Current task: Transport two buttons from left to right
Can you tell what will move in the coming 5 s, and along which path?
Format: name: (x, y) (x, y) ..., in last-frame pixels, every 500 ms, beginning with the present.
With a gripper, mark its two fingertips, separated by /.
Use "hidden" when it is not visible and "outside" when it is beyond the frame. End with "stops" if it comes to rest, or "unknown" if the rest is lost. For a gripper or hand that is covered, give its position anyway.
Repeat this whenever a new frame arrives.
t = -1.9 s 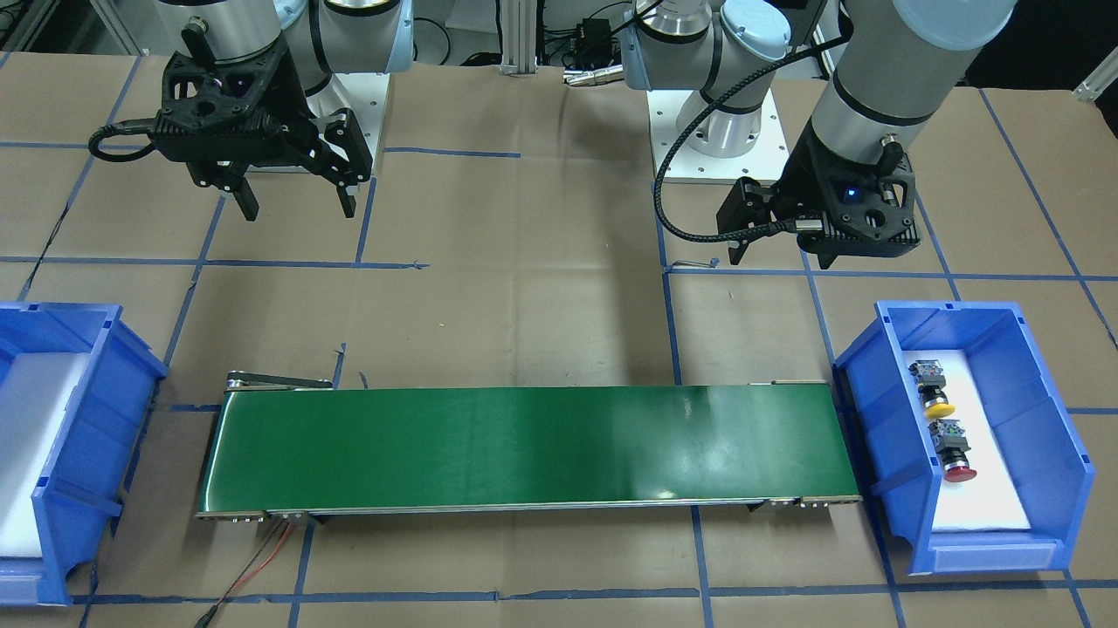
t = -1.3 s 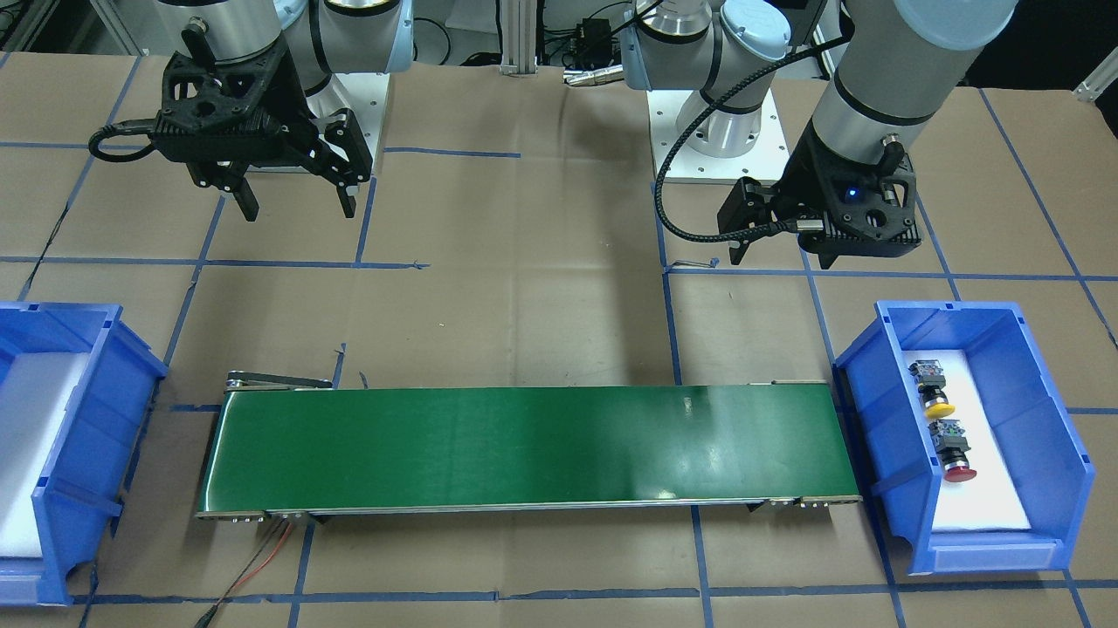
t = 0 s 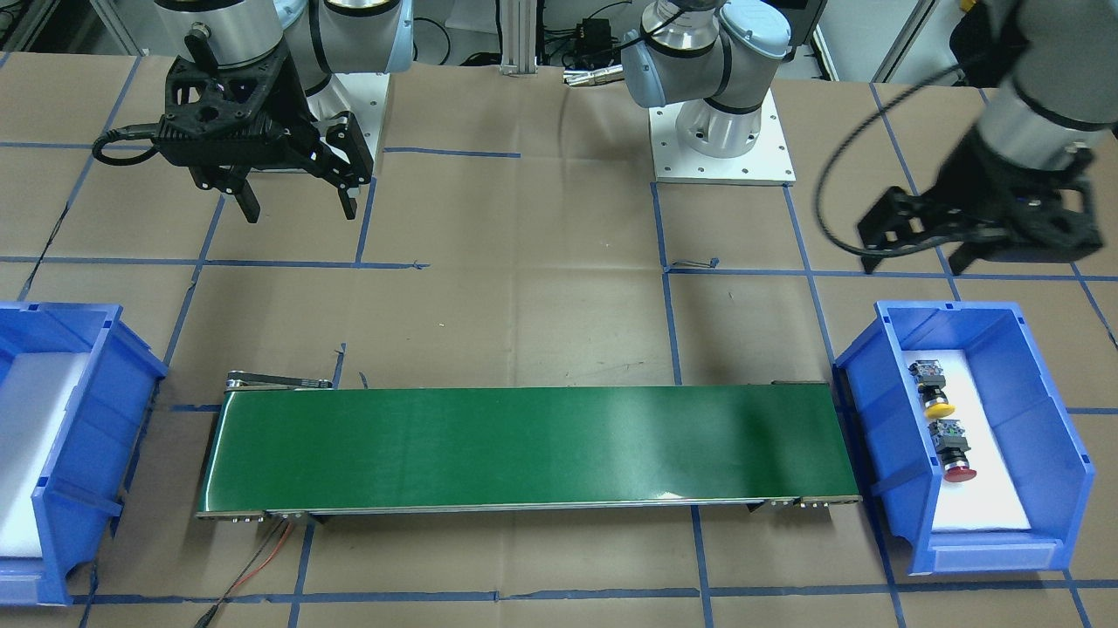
yellow push button: (933, 387) (933, 387) (933, 387) (933, 387) (933, 387) (933, 387) (933, 387) (942, 385) (982, 376) (974, 378) (911, 391)
robot's left gripper: (953, 269)/(874, 268) (1052, 272)/(980, 272) (1063, 314)/(996, 315) (1038, 357)/(971, 357) (993, 380)/(931, 379) (967, 384)/(909, 383) (947, 382)/(891, 381) (937, 384)/(899, 384) (958, 382)/(933, 383) (1020, 359)/(992, 360) (978, 378)/(947, 376)

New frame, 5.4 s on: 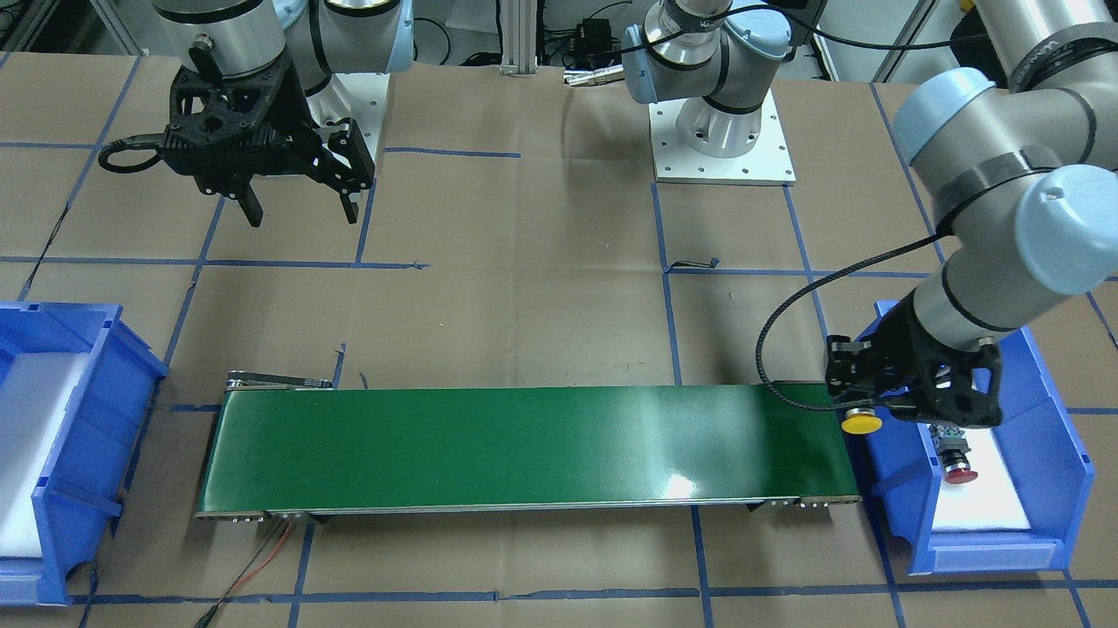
yellow push button: (856, 403) (794, 423) (783, 428) (773, 433) (755, 433) (738, 433) (722, 433) (706, 433) (690, 434) (674, 434) (657, 434)
robot's left gripper: (861, 391)/(830, 387) (802, 414)/(773, 410) (791, 421)/(763, 417) (822, 424)/(759, 418) (878, 399)/(799, 391) (950, 400)/(871, 396) (1045, 395)/(972, 392) (1058, 403)/(991, 404) (1021, 426)/(958, 427) (990, 446)/(930, 446) (976, 451)/(915, 450)

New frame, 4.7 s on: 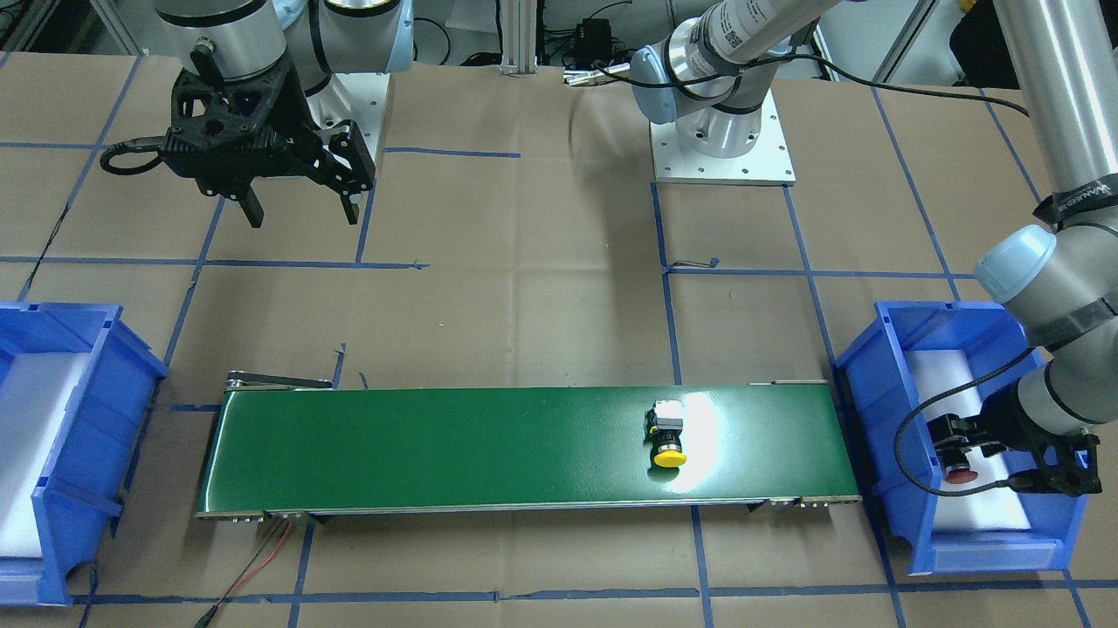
yellow push button: (667, 434) (650, 434) (636, 434) (622, 434) (607, 435) (592, 435) (576, 436) (560, 436) (545, 436) (529, 436) (515, 436)
red push button: (952, 450) (952, 450) (954, 452) (970, 446) (992, 427) (991, 412) (991, 397) (943, 402) (886, 410) (828, 419) (811, 429)
robot's left gripper: (981, 449)/(920, 448) (971, 452)/(912, 451) (965, 455)/(924, 455) (976, 453)/(949, 453) (1042, 415)/(1012, 415) (1058, 394)/(1027, 395) (1013, 393)/(982, 396) (915, 409)/(884, 415) (859, 403)/(828, 407) (836, 415)/(807, 417) (822, 437)/(794, 439)

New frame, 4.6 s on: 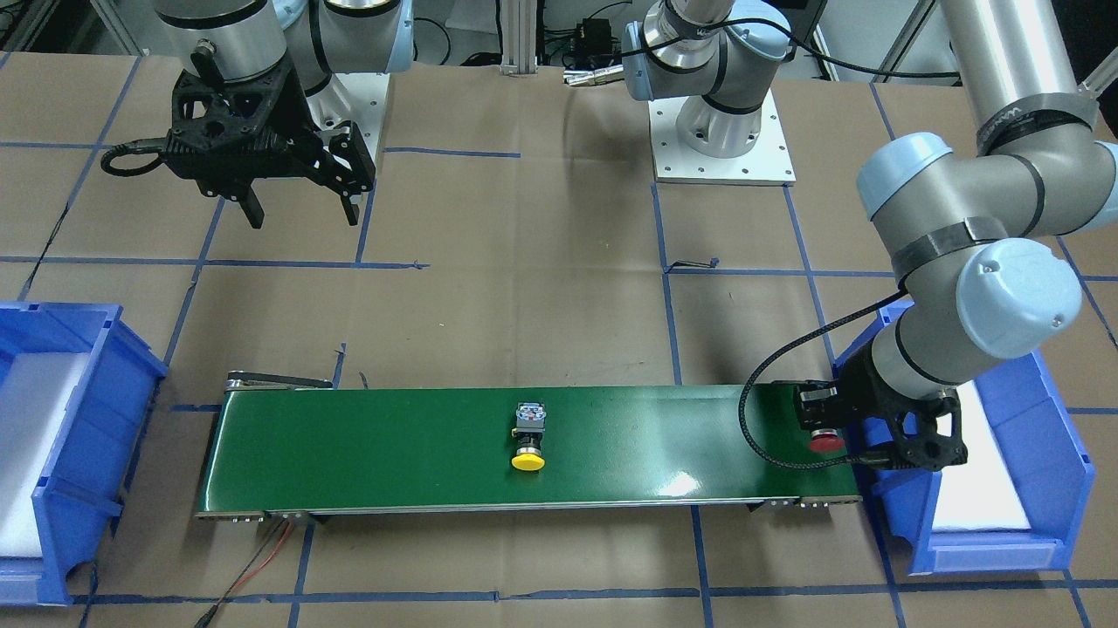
yellow push button: (528, 436) (513, 436) (499, 436) (485, 437) (470, 438) (456, 438) (442, 438) (427, 438) (411, 438) (395, 439) (379, 440)
red push button: (821, 420) (810, 430) (799, 439) (786, 440) (772, 440) (759, 440) (745, 441) (731, 441) (716, 441) (701, 441) (687, 441)
robot's left gripper: (834, 419)/(805, 421) (821, 438)/(793, 440) (822, 439)/(788, 442) (864, 428)/(795, 433) (875, 354)/(801, 358) (830, 282)/(753, 284) (805, 260)/(730, 262) stops
robot's right gripper: (352, 221)/(264, 222) (351, 221)/(263, 222) (352, 220)/(264, 222) (352, 220)/(265, 221) (350, 222)/(263, 223) (348, 222)/(261, 222) (359, 249)/(275, 249) (365, 327)/(284, 328) (375, 395)/(297, 396) (382, 426)/(308, 425) (386, 429)/(313, 428)

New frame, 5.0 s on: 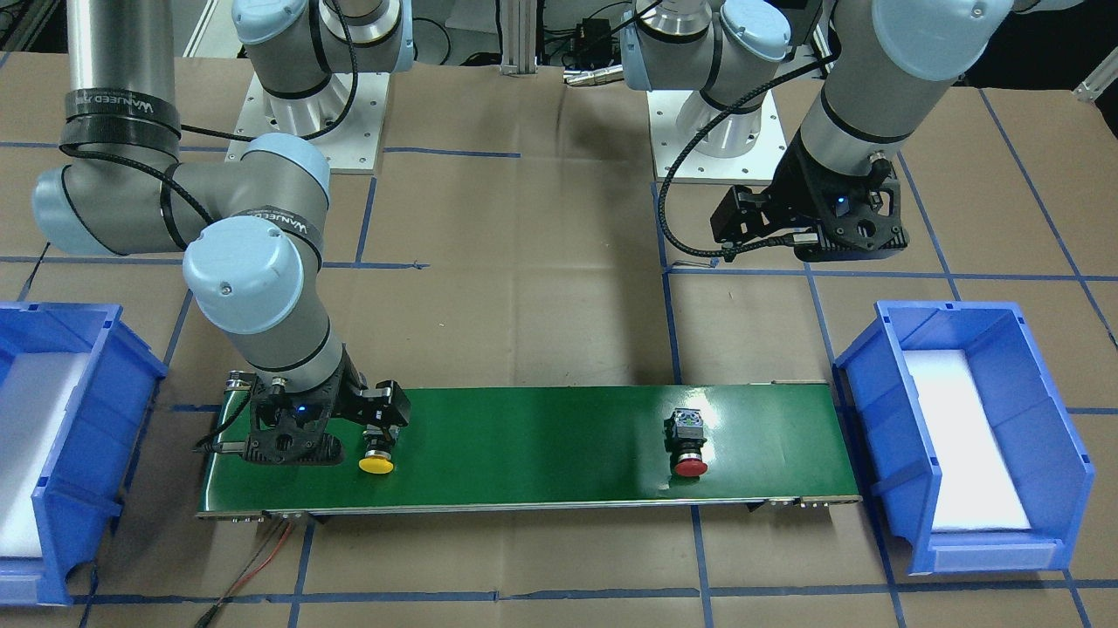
yellow push button: (379, 440) (363, 433) (347, 427) (332, 420) hidden hidden hidden (33, 386) (47, 387) stops
red push button: (687, 441) (672, 442) (657, 443) (642, 443) (627, 444) (611, 445) (595, 445) (579, 445) (563, 445) (547, 445) (531, 446)
robot's right gripper: (386, 429)/(313, 428) (390, 434)/(320, 433) (379, 430)/(331, 429) (342, 406)/(308, 405) (175, 366)/(135, 363) (2, 347)/outside outside (49, 374)/(13, 375) (63, 378)/(29, 379) (67, 379)/(23, 380) (35, 378)/outside

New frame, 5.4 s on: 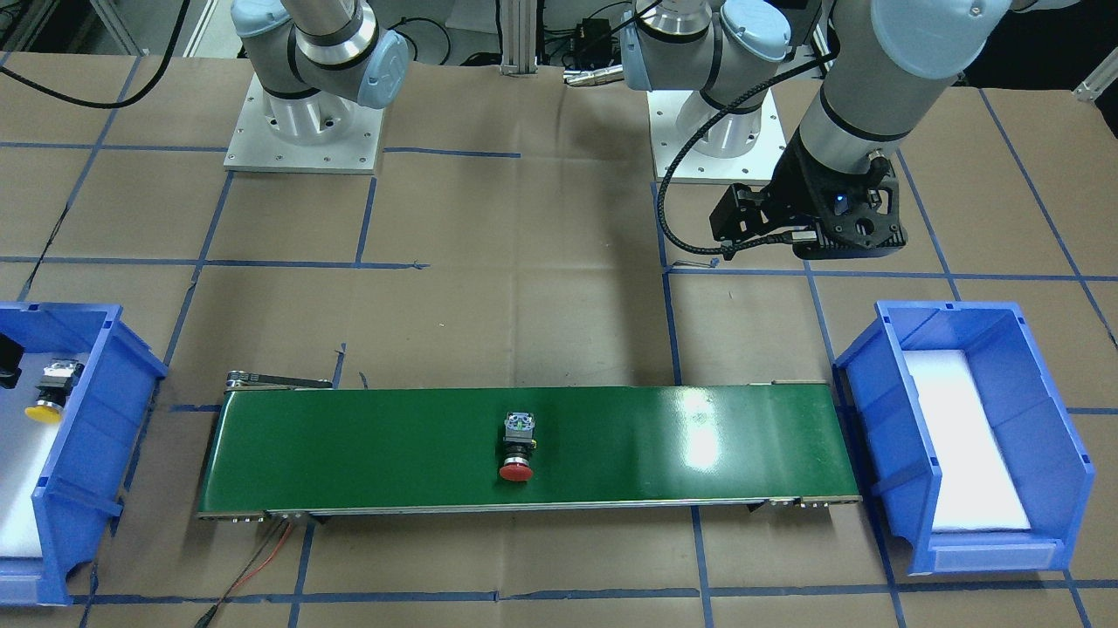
red push button: (517, 447) (499, 447) (482, 447) (466, 448) (449, 448) (432, 448) (414, 448) (396, 450) (378, 450) (358, 447) (336, 440)
robot's right gripper: (9, 376)/outside (140, 370)/(48, 359) (306, 354)/(228, 334) (369, 344)/(294, 324) (375, 356)/(301, 337) (380, 391)/(309, 373) (387, 424)/(319, 405) (391, 435)/(324, 416) (394, 445)/(328, 426) (390, 445)/(333, 429) (358, 429)/(328, 421)

